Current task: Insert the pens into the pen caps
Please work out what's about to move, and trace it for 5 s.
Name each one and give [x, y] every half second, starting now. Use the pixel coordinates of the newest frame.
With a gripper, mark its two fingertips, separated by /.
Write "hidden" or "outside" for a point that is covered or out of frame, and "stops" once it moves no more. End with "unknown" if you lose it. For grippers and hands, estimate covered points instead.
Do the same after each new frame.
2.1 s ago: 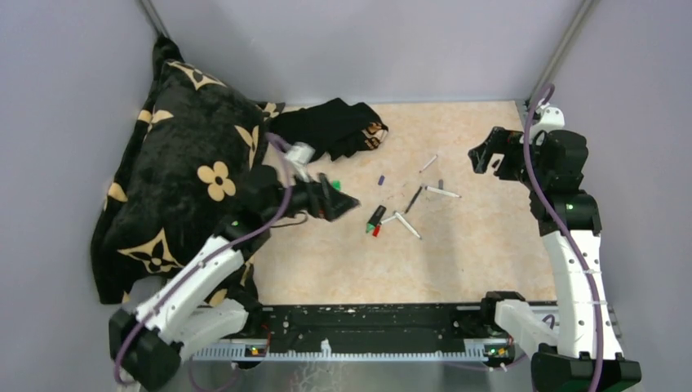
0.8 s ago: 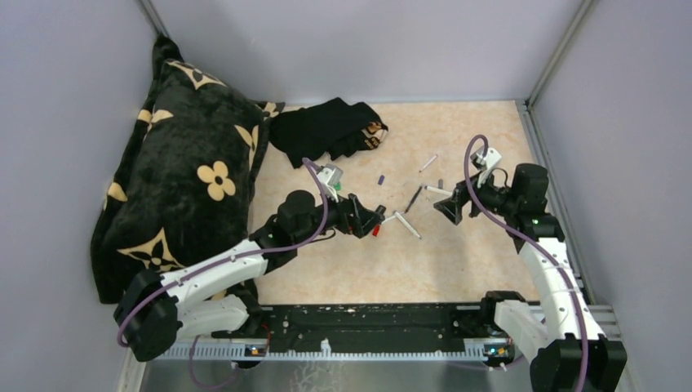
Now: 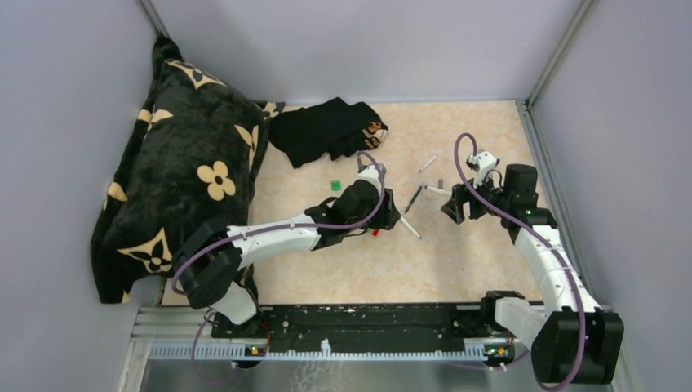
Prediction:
white marker pen: [408, 225] [408, 225] [408, 225] [407, 225] [405, 226] [400, 232] [396, 240] [399, 249] [403, 252] stops
robot's left gripper: [385, 212]/[400, 215] [397, 220]/[410, 215] [389, 224]/[404, 218] [391, 222]/[403, 217] [395, 223]/[403, 220] [396, 225]/[399, 224] [393, 231]/[396, 231] [405, 237]/[407, 239] [413, 243]/[414, 245] [415, 247]/[416, 249] [406, 245]/[411, 253]
robot's right gripper: [442, 207]/[461, 197] [444, 207]/[464, 197] [445, 207]/[464, 197] [445, 207]/[464, 197] [445, 207]/[464, 197] [444, 207]/[463, 197] [438, 215]/[454, 202] [436, 244]/[439, 215] [427, 251]/[421, 231] [417, 248]/[414, 241] [415, 250]/[414, 248]

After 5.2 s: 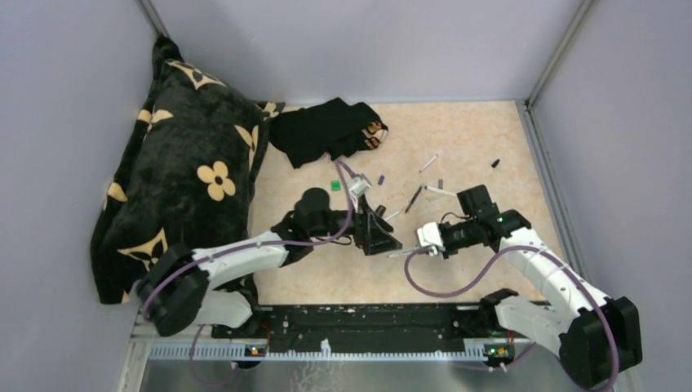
white marker pen: [407, 251] [406, 231] [406, 211] [407, 210] [408, 216] [412, 217] [415, 216] [415, 221] [412, 216] [412, 214] [408, 211]
robot's left gripper: [393, 228]/[402, 244] [366, 212]/[376, 221] [386, 191]/[395, 195] [394, 183]/[394, 183] [398, 194]/[399, 194] [405, 199]/[406, 200] [386, 186]/[403, 196] [378, 216]/[388, 225] [396, 204]/[403, 209] [405, 201]/[409, 204] [407, 197]/[407, 197]
robot's right gripper: [417, 250]/[417, 248] [415, 209]/[415, 207] [407, 212]/[407, 210] [405, 214]/[405, 212] [402, 225]/[402, 212] [396, 222]/[396, 221] [404, 219]/[404, 218] [405, 221]/[405, 220] [403, 217]/[403, 216] [403, 218]/[403, 217] [402, 224]/[402, 219]

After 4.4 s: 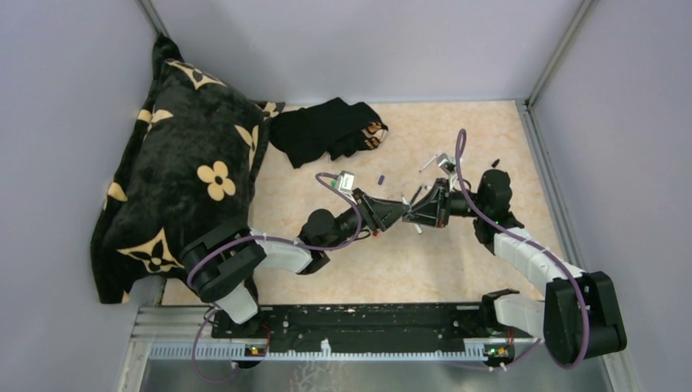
white marker pen: [412, 214] [409, 211] [406, 205] [405, 199] [404, 198] [379, 216] [362, 232] [359, 238] [359, 238] [359, 239] [363, 244]
robot's left gripper: [403, 202]/[408, 206] [409, 199]/[409, 199] [405, 189]/[405, 189] [409, 197]/[411, 199] [410, 199]/[410, 199] [379, 212]/[380, 212] [364, 237]/[365, 237] [363, 239]/[363, 239] [363, 239]/[363, 239] [363, 241]/[363, 241] [367, 246]/[367, 246]
robot's right gripper: [403, 217]/[403, 217] [402, 222]/[402, 218] [402, 223]/[402, 222] [402, 220]/[402, 220] [401, 221]/[401, 219] [426, 203]/[434, 188] [436, 171]/[444, 169] [439, 179]/[444, 178] stops

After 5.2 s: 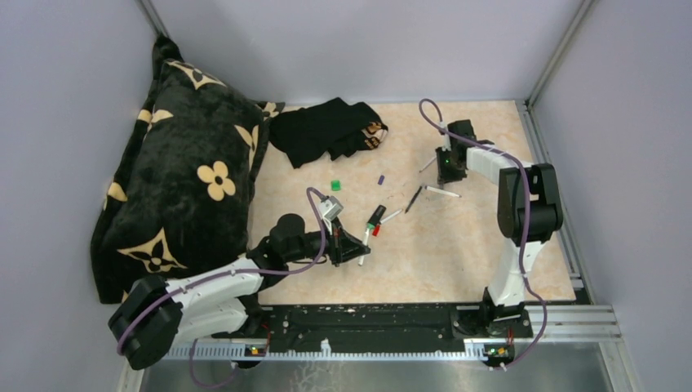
white marker pen: [364, 247] [370, 249] [391, 245] [402, 242] [390, 254] [398, 259] [400, 260] [402, 262] stops
gray pen cap: [441, 184] [441, 184] [449, 162] [436, 182] [426, 217] hidden hidden hidden hidden hidden hidden
robot's left gripper: [369, 247]/[369, 248] [374, 250]/[374, 250] [396, 247]/[396, 247] [411, 242]/[411, 242] [392, 256]/[392, 257] [401, 263]/[401, 263] [404, 264]/[404, 264] stops
robot's right gripper: [439, 182]/[442, 182] [440, 183]/[441, 183] [449, 156]/[450, 156] [434, 175]/[434, 174] [424, 220]/[424, 218] [425, 230]/[425, 229] [424, 237]/[424, 236] [420, 241]/[419, 240] [418, 244]/[418, 243] stops

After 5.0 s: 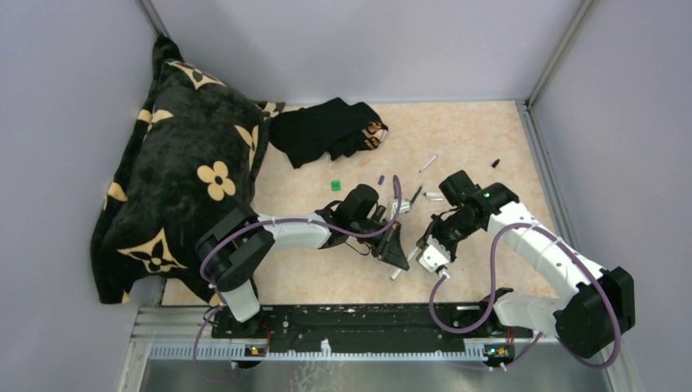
white marker pen: [404, 264] [405, 265] hidden hidden hidden hidden [399, 243] [398, 242] [397, 240] [394, 231] [391, 221]
gray pen cap: hidden hidden hidden hidden hidden hidden [405, 230] [403, 228] [402, 225] [400, 219] [396, 211]
robot's left gripper: [408, 267]/[409, 267] [410, 267]/[410, 267] [411, 262]/[411, 263] [410, 256]/[410, 256] [403, 258]/[403, 259] [404, 260]/[404, 260] [404, 244]/[404, 245] [404, 241]/[404, 242] [402, 240]/[403, 240] [402, 237]/[402, 238] [394, 222]/[394, 222]
robot's right gripper: [419, 247]/[418, 246] [418, 250]/[417, 249] [417, 249]/[416, 248] [417, 253]/[412, 249] [416, 244]/[407, 230] [412, 233]/[414, 214] [405, 223]/[408, 211] [401, 224]/[404, 216] [400, 224]/[402, 219] [400, 222]/[400, 221] [397, 212]/[397, 211]

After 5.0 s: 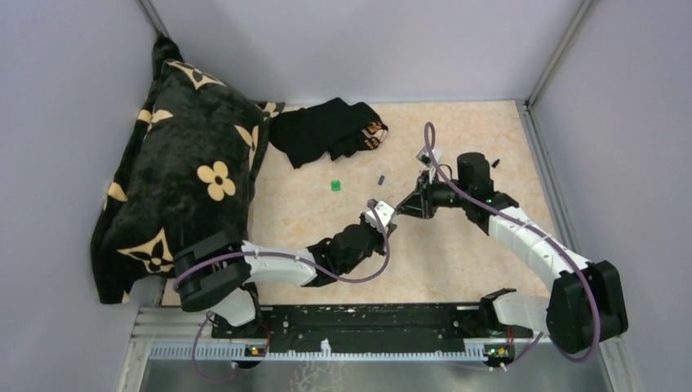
white marker pen: [391, 221] hidden hidden hidden [394, 224] [397, 229] [399, 235] [392, 233] [385, 231] [372, 237] [364, 240]
gray pen cap: [396, 211] hidden hidden hidden [399, 215] [403, 223] [414, 266] [415, 284] [418, 285] [418, 285] hidden
robot's left gripper: [393, 221]/[393, 221] [388, 213]/[388, 213] [385, 204]/[385, 204] [394, 212]/[394, 212] [407, 225]/[407, 225] [407, 232]/[407, 232] [403, 239]/[403, 239] [396, 237]/[396, 238] [389, 237]/[389, 237] [375, 242]/[375, 243] [367, 244]/[367, 244]
robot's right gripper: [396, 211]/[396, 210] [390, 206]/[390, 205] [392, 201]/[393, 200] [393, 202]/[393, 202] [397, 216]/[400, 208] [404, 224]/[407, 209] [413, 223]/[415, 203] [413, 227]/[417, 207] [420, 251]/[418, 226] [424, 289]/[414, 273] [421, 295]/[414, 286]

